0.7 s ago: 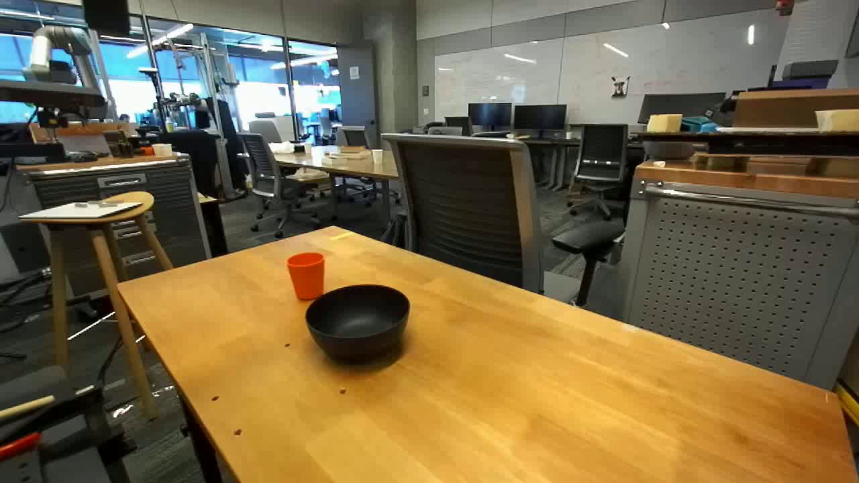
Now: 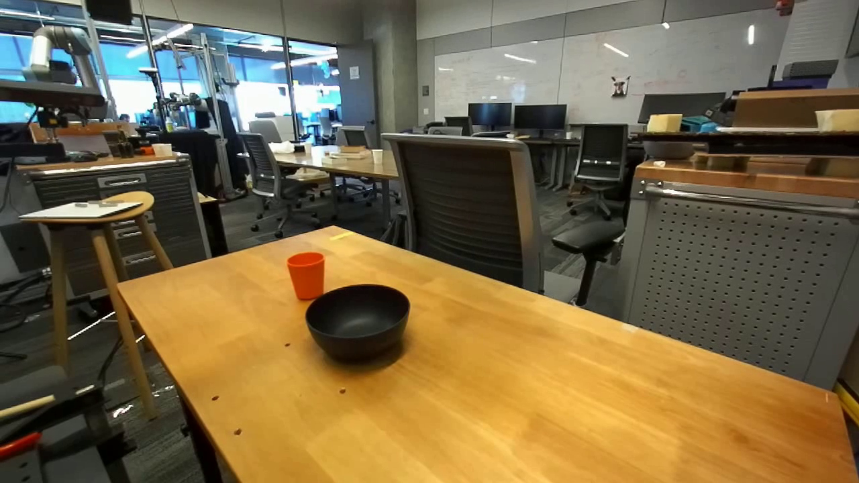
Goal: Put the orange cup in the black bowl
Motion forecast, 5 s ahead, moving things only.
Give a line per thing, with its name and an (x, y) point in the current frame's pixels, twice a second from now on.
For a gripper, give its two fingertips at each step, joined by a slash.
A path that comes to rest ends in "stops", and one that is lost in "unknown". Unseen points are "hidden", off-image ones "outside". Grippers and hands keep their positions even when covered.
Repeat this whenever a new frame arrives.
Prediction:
orange cup: (306, 275) (306, 275) (306, 275) (306, 275) (306, 275) (307, 275) (310, 277) (303, 278) (363, 249) (372, 304) (352, 310)
gripper: outside/(108, 10) outside/(114, 20) (263, 156)/(246, 150) (284, 223)/(258, 212) (304, 250)/(275, 243) (340, 253)/(310, 250) (336, 290)/(317, 288) (314, 282)/(313, 282) (391, 226)/(389, 225) (379, 304)/(378, 303) (347, 325)/(345, 321)

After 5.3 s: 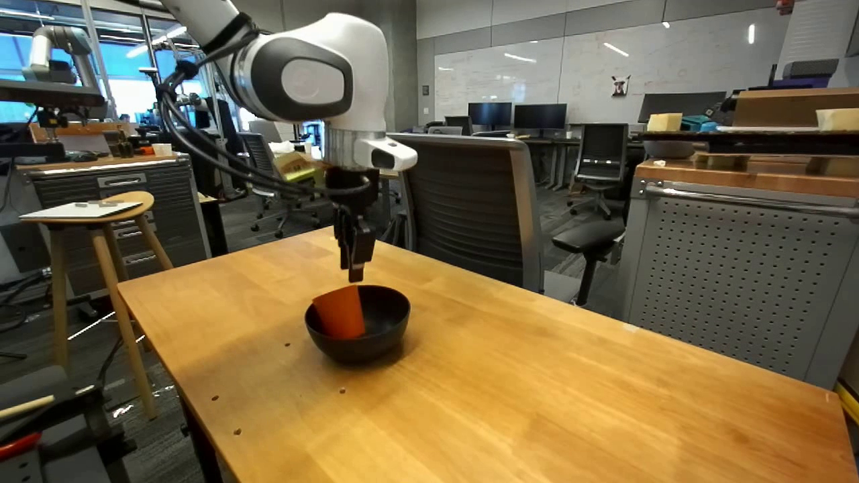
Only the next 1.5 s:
gripper: (356, 283)/(348, 272) (392, 171)/(366, 161) (368, 109)/(342, 107) (343, 130)/(318, 126)

